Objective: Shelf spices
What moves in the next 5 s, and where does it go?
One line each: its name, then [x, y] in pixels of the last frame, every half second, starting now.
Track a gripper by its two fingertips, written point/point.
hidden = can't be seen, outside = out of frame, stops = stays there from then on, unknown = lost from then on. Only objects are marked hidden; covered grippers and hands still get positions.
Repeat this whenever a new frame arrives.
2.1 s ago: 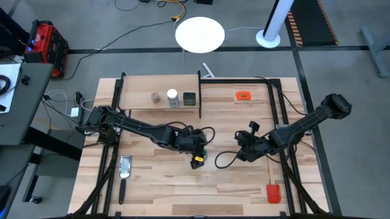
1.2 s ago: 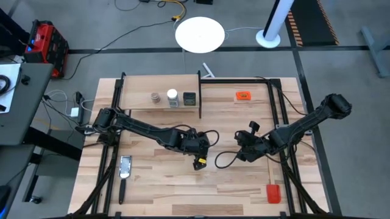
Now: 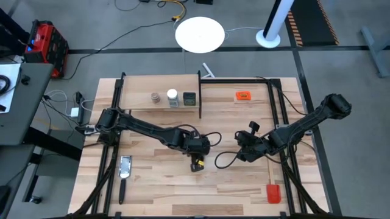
green-lidded spice jar: hidden hidden hidden [140, 106] [139, 104] [139, 103] [139, 101] [139, 100] [140, 97] stops
robot's left gripper: [201, 152]/[202, 159] [179, 144]/[178, 152] [155, 116]/[154, 124] [142, 104]/[141, 113] [141, 99]/[140, 108] [141, 101]/[139, 108] [138, 96]/[137, 103] [140, 95]/[139, 102] [141, 92]/[140, 100] stops

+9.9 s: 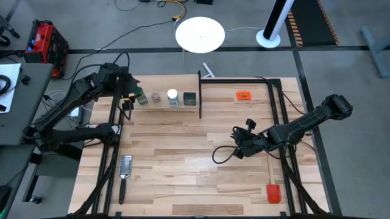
robot's left gripper: [140, 83]/[142, 94] [140, 77]/[143, 90] [143, 100]/[139, 112] [153, 110]/[150, 122] [171, 116]/[171, 130] [189, 135]/[190, 148] [205, 151]/[203, 163] [193, 123]/[197, 134] [178, 105]/[178, 105] [150, 75]/[150, 75] [148, 77]/[148, 77]
robot's right gripper: [231, 136]/[232, 134] [231, 136]/[232, 134] [222, 136]/[222, 134] [212, 123]/[212, 121] [208, 114]/[208, 112] [203, 123]/[203, 122] [208, 125]/[208, 125] [217, 129]/[217, 129] [222, 128]/[222, 127] stops

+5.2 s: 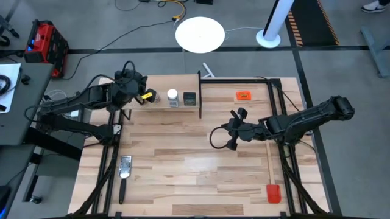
robot's left gripper: [147, 77]/[147, 77] [147, 78]/[147, 78] [142, 77]/[142, 77] [142, 84]/[142, 84] [144, 80]/[144, 80] [148, 97]/[148, 97] [134, 103]/[134, 103] [134, 102]/[134, 102] [135, 99]/[135, 99] [138, 100]/[138, 100] [134, 97]/[134, 97]

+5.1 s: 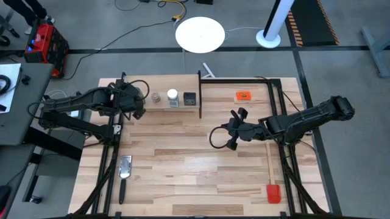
robot's left gripper: [133, 97]/[133, 97] [133, 97]/[133, 97] [143, 95]/[143, 95] [137, 84]/[137, 84] [140, 86]/[140, 86] [139, 87]/[139, 87] [141, 89]/[141, 89] [145, 90]/[145, 90] [142, 108]/[142, 108] [139, 106]/[139, 106] [139, 101]/[139, 101]

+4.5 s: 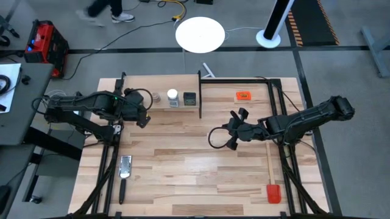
robot's left gripper: [139, 106]/[139, 106] [139, 101]/[139, 101] [140, 116]/[140, 116] [134, 110]/[134, 110] [132, 106]/[132, 106] [132, 101]/[132, 101] [134, 102]/[134, 102] [132, 99]/[132, 99] [132, 99]/[132, 99] [149, 102]/[149, 102] [156, 97]/[156, 97]

